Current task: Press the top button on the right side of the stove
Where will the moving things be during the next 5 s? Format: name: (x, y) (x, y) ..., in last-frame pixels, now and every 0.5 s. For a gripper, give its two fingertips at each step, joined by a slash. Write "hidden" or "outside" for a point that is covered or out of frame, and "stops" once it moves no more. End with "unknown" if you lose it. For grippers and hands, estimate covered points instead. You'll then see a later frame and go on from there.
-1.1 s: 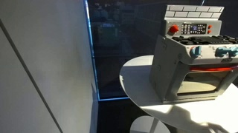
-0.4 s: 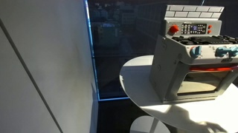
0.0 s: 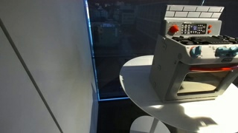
black robot gripper: outside outside outside outside outside outside (229, 28)/(237, 30) (221, 29)/(237, 31) (217, 28)/(237, 30) (214, 28)/(236, 30) (212, 28)/(234, 30)

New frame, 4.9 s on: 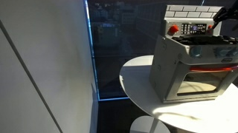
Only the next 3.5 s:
black robot gripper: (212, 28)/(234, 30) (211, 28)/(233, 30) (210, 28)/(230, 29) (210, 28)/(230, 29) (211, 27)/(231, 29) (213, 26)/(233, 28) (225, 24)/(237, 26) outside

